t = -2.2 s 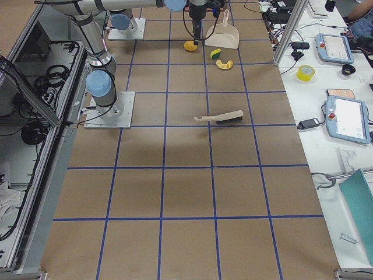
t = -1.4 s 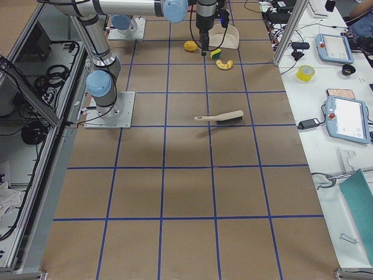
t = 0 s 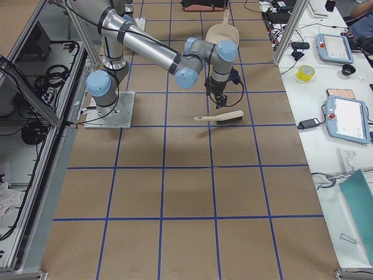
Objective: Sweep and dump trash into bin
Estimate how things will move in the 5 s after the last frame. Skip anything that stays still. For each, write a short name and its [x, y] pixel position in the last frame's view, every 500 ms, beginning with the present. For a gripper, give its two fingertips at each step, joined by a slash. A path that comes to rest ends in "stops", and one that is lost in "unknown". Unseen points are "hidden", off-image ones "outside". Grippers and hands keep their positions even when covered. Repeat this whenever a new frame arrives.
beige hand brush: [222, 118] [222, 118] [222, 118] [223, 115] [224, 112] [224, 102] [223, 84] [221, 74] [218, 68] [216, 63] [217, 56]
robot's left gripper: [226, 7]/[214, 10] [230, 12]/[218, 14] [230, 18]/[218, 19] [230, 22]/[218, 23] [229, 26]/[217, 26] [227, 28]/[219, 29] [222, 30]/[221, 30] stops
robot's right gripper: [208, 96]/[217, 108] [206, 108]/[213, 122] [201, 113]/[208, 126] [202, 117]/[206, 124] [204, 117]/[206, 121] [208, 102]/[209, 106] [206, 81]/[207, 85] [202, 69]/[202, 72] [202, 64]/[202, 67] [199, 58]/[199, 61] [200, 49]/[199, 52]

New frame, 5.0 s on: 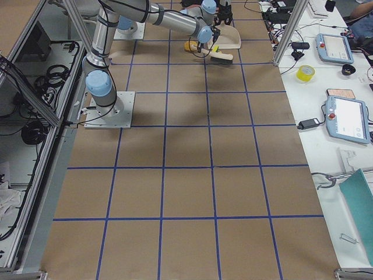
beige hand brush: [217, 56] [218, 47] [219, 39] [217, 36] [215, 32] [211, 31] [206, 32] [212, 37] [217, 43] [221, 49] [218, 54]
yellow-green sponge: [215, 49] [224, 44] [233, 40] stops
robot's right gripper: [200, 49]/[199, 51] [203, 38]/[202, 41] [205, 30]/[203, 33] [206, 23]/[204, 26] [203, 19]/[201, 22] [198, 18]/[195, 20] [191, 21]/[189, 23] [191, 30]/[190, 32] [199, 39]/[198, 41] [204, 47]/[204, 49] [201, 51]/[201, 54]

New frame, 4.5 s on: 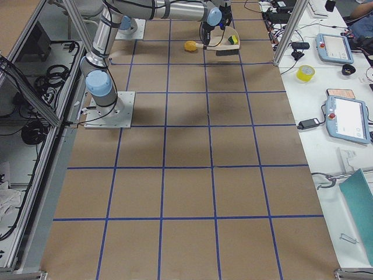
beige hand brush: [221, 49] [218, 54] [216, 51] [215, 47] [215, 43] [216, 40] [209, 42] [198, 46] [193, 45] [190, 43] [187, 40]
beige dustpan: [223, 36] [223, 36] [223, 36] [223, 36] [223, 35] [222, 34] [217, 31] [211, 27] [205, 26] [200, 27] [195, 29]
yellow-green sponge: [233, 40] [233, 40] [233, 40] [233, 40] [233, 39] [232, 38] [227, 35] [220, 31] [215, 30] [210, 31] [205, 32]
curved yellow croissant: [224, 50] [224, 50] hidden hidden hidden hidden hidden [208, 33] [204, 33] [199, 34] [194, 34]
orange-yellow oval lump: [191, 45] [191, 45] [190, 45] [190, 44] [190, 44] [190, 44] [190, 44] [190, 44] [192, 42] [195, 39] [197, 36]
robot's left gripper: [221, 30]/[220, 30] [221, 31]/[220, 31] [221, 31]/[220, 31] [221, 31]/[220, 31] [221, 31]/[220, 31] [221, 29]/[220, 29] [220, 24]/[219, 24] [212, 21]/[211, 21] [199, 22]/[198, 22] [194, 25]/[193, 25] [194, 25]/[193, 25]
robot's right gripper: [204, 47]/[204, 49] [201, 51]/[201, 53] [198, 49]/[197, 52] [197, 43]/[197, 45] [199, 37]/[199, 39] [201, 35]/[200, 38] [192, 37]/[192, 40] [182, 40]/[181, 42] [173, 38]/[172, 41] [168, 40]/[167, 42] [172, 35]/[170, 37]

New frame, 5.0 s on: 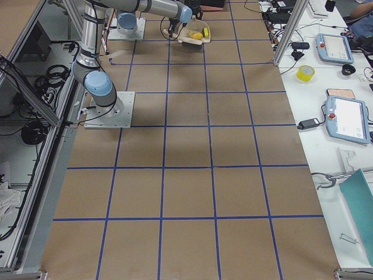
beige hand brush: [186, 40] [188, 36] [188, 33] [187, 33] [189, 35] [193, 38] [197, 41] [198, 40] [199, 38] [200, 37] [197, 35]
robot's right gripper: [172, 34]/[171, 36] [174, 28]/[172, 31] [174, 24]/[172, 27] [172, 24]/[171, 26] [171, 28]/[169, 30] [174, 34]/[174, 36] [181, 40]/[181, 42] [186, 44]/[186, 46] [189, 42]/[189, 44] [184, 36]/[184, 38] [181, 30]/[181, 32]

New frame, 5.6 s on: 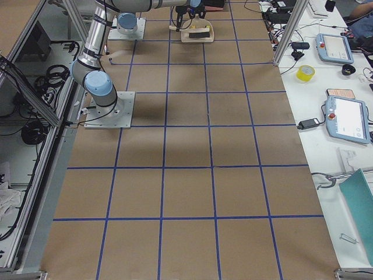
beige hand brush: [194, 32] [197, 33] [201, 35] [204, 37] [216, 52] [227, 69] [230, 89] [232, 106] [231, 115] stops
robot's left gripper: [197, 23]/[196, 23] [198, 24]/[196, 24] [198, 24]/[197, 24] [199, 23]/[198, 23] [200, 12]/[199, 12] outside outside outside outside outside outside
robot's right gripper: [178, 29]/[178, 31] [179, 33]/[179, 35] [180, 35]/[180, 36] [187, 36]/[188, 37] [196, 43]/[196, 45] [207, 62]/[206, 66] [213, 88]/[213, 92] [212, 105]/[213, 109] [212, 113]/[212, 117] stops

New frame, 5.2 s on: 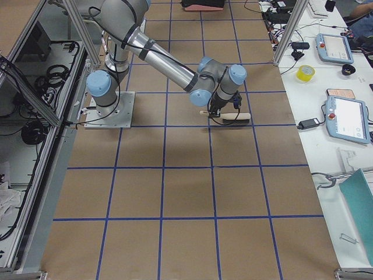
beige dustpan: hidden hidden [227, 8] [226, 24] [224, 29] [223, 32] stops
robot's left gripper: outside outside [225, 3]/[224, 3] [225, 20]/[223, 20] [223, 26]/[222, 26] [223, 27]/[221, 27] [227, 25]/[218, 24] [226, 13]/[217, 13] outside outside outside
robot's right gripper: [210, 114]/[210, 118] [209, 114]/[210, 118] [210, 109]/[211, 121] [212, 103]/[212, 117] [211, 79]/[211, 92] [205, 53]/[205, 65] [202, 46]/[203, 58] [202, 43]/[202, 56] stops

